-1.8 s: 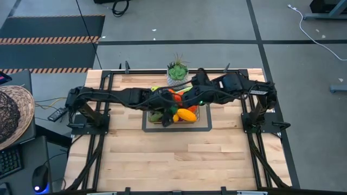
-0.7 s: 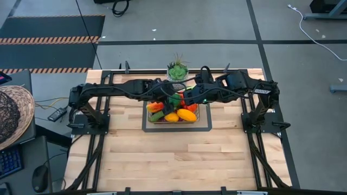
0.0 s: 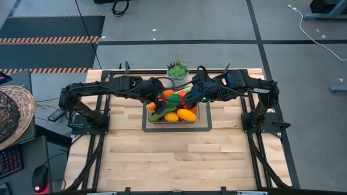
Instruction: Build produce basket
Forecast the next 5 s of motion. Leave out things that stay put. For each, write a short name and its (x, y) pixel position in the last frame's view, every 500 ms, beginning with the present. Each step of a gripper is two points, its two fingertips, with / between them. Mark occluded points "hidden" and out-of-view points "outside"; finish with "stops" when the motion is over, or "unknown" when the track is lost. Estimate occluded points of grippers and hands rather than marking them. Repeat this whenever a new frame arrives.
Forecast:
robot's left gripper: (157, 94)/(165, 105) (154, 87)/(159, 99) (145, 86)/(148, 98) (140, 90)/(139, 96) (133, 97)/(133, 97) (128, 100)/(128, 100) (118, 96)/(118, 96) (115, 99)/(115, 99) (109, 98)/(109, 98) (118, 106)/(118, 106) (123, 107)/(123, 107)
robot's right gripper: (185, 96)/(198, 88) (178, 100)/(186, 88) (162, 95)/(166, 84) (171, 89)/(173, 82) (178, 87)/(178, 85) (199, 86)/(199, 85) (206, 87)/(205, 86) (206, 89)/(206, 89) (207, 89)/(207, 89) (209, 83)/(209, 83) (208, 90)/(208, 90)

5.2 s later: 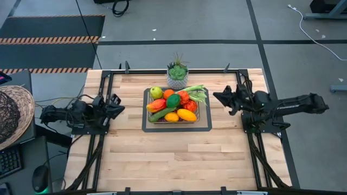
robot's left gripper: (125, 108)/(125, 108) (132, 112)/(132, 113) (135, 116)/(135, 117) stops
robot's right gripper: (213, 93)/(213, 93) (216, 102)/(216, 102) (213, 114)/(213, 114) (212, 117)/(212, 117) (211, 113)/(211, 113) stops

